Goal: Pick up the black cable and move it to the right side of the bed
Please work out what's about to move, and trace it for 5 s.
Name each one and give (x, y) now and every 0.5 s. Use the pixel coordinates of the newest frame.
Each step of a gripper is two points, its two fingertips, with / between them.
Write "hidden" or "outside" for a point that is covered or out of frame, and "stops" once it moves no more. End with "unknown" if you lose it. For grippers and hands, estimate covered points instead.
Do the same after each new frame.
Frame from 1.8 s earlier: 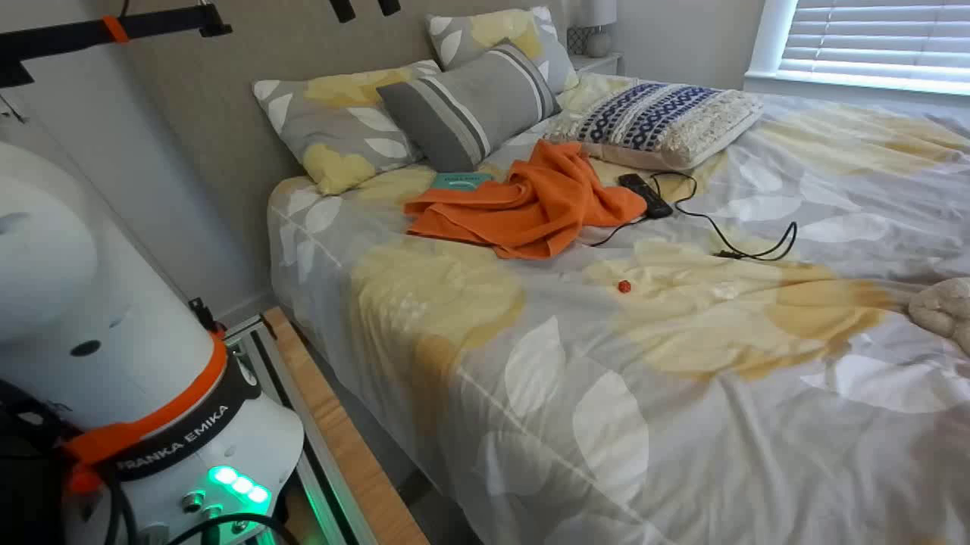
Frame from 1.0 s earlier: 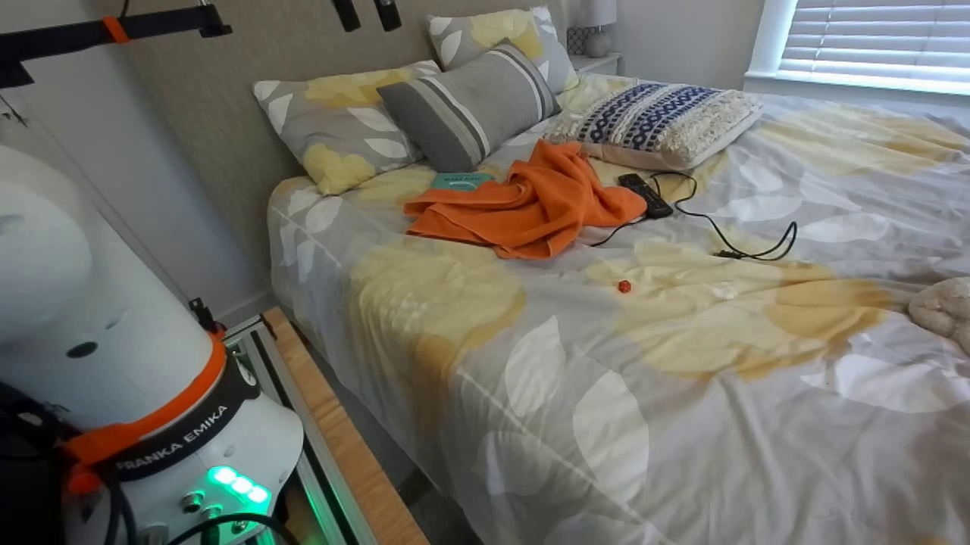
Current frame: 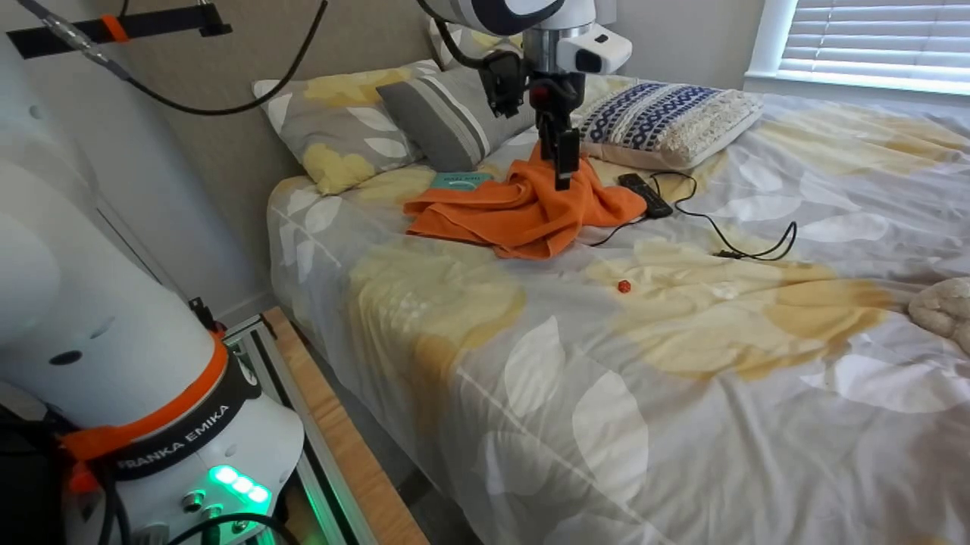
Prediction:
gripper: (562, 188)/(547, 161) (560, 177)/(545, 150) (574, 197)/(564, 169) (593, 240)/(592, 210) (592, 261)/(596, 232) (598, 264)/(604, 236) (602, 257)/(606, 243) (604, 248)/(605, 246) (607, 243)/(612, 227) (606, 224)/(611, 209) (601, 228)/(604, 219)

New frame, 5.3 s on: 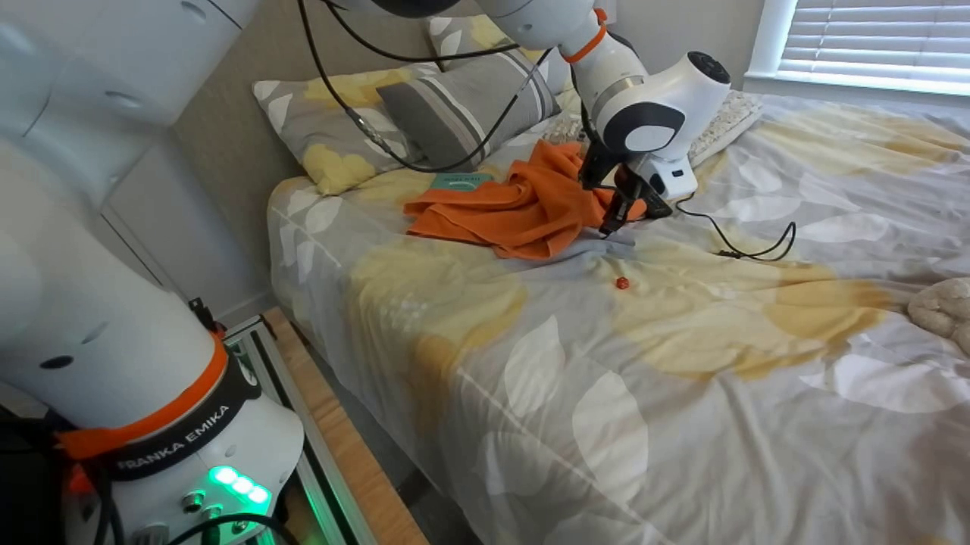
black cable: (712, 226) (712, 226) (712, 226) (712, 226) (712, 226) (712, 225) (711, 224) (716, 228) (729, 251) (772, 297) (781, 302)
black remote control: (644, 195) (644, 195) (644, 195) (644, 195) (644, 195) (644, 195) (644, 195) (653, 201) (685, 230) (702, 250) (705, 251)
black computer mouse: hidden hidden hidden hidden hidden hidden hidden hidden (624, 224) (670, 267) (687, 283)
gripper: (604, 233)/(607, 222) (607, 244)/(610, 230) (609, 243)/(609, 243) (616, 245)/(616, 239) (623, 246)/(621, 225) (619, 238)/(619, 234) (630, 226)/(629, 223) (689, 231)/(689, 228) (768, 297)/(768, 295) (847, 383)/(846, 380) (888, 410)/(880, 398)

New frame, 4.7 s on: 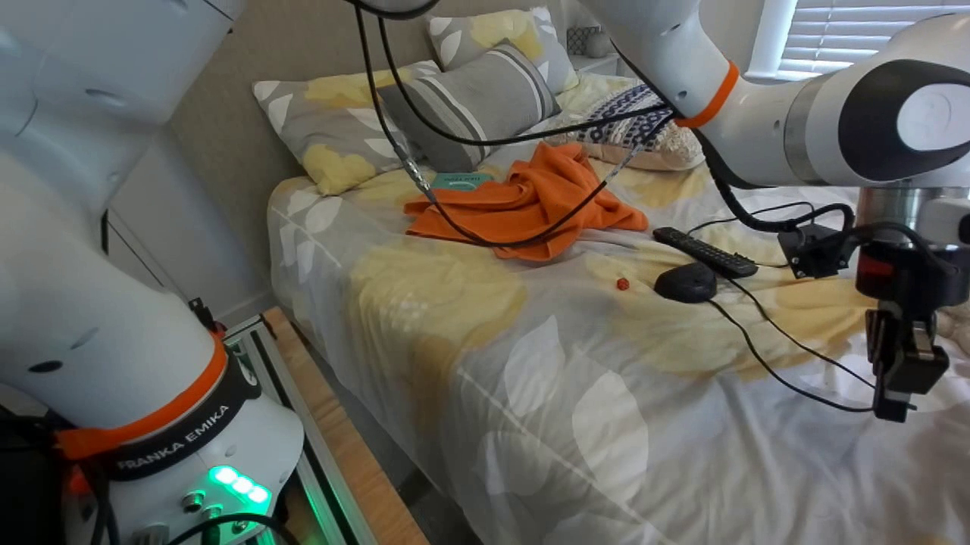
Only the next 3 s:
black cable: (797, 307) (768, 296) (759, 263) (746, 255) (732, 285) stops
gripper: (891, 417)/(889, 415) (838, 366)/(829, 346) (746, 271)/(741, 246) (732, 233)/(738, 214) (755, 201)/(737, 183) (741, 139)/(708, 121) (668, 115)/(634, 102)

